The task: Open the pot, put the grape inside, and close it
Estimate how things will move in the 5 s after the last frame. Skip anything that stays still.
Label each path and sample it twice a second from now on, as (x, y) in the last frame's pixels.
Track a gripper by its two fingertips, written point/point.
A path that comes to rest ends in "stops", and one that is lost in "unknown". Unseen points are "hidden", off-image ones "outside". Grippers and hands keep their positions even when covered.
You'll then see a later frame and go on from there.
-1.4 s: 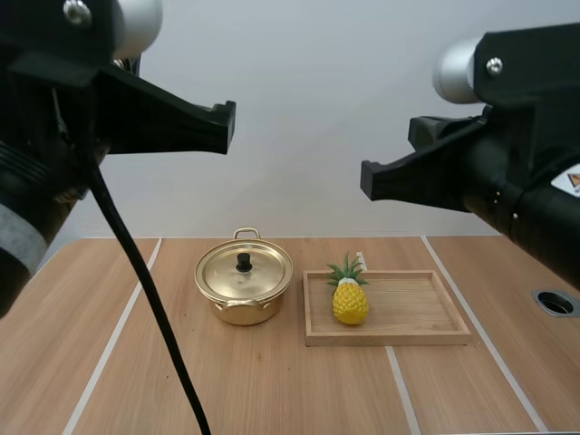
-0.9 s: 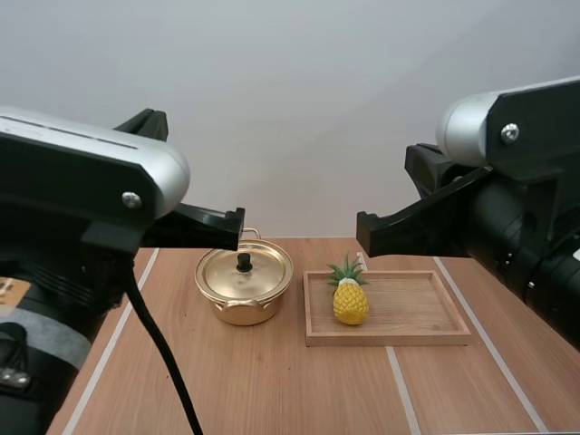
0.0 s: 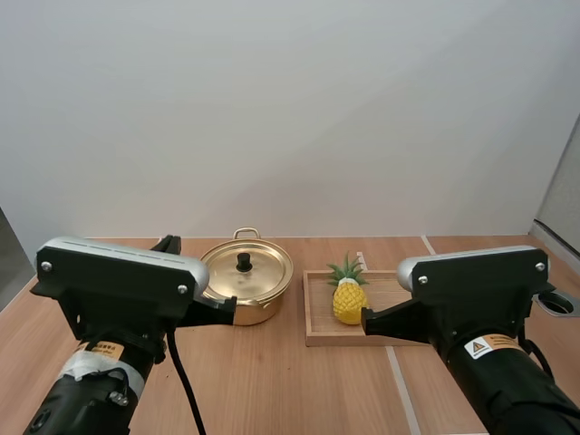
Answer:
robot's left gripper: (162, 225)/(162, 225) (190, 284)/(190, 284) (181, 279)/(181, 279) (168, 269)/(168, 269) (178, 290)/(178, 290) (185, 309)/(185, 310) (185, 310)/(185, 310) (181, 310)/(181, 310) (173, 311)/(173, 311) stops
robot's right gripper: (416, 264)/(416, 264) (410, 282)/(410, 282) (408, 299)/(408, 299) (427, 288)/(427, 288) (417, 299)/(417, 299) (403, 321)/(403, 321) (403, 322)/(403, 322) (403, 322)/(403, 322) (403, 322)/(403, 322) (398, 323)/(398, 323) (404, 324)/(404, 324)

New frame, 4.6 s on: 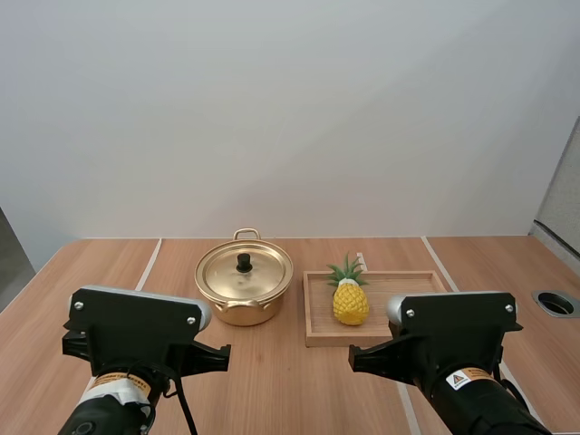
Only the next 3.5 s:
robot's right gripper: (397, 323)/(397, 323) (404, 324)/(404, 324) (402, 323)/(402, 323) (404, 325)/(404, 325) (411, 324)/(411, 324) stops

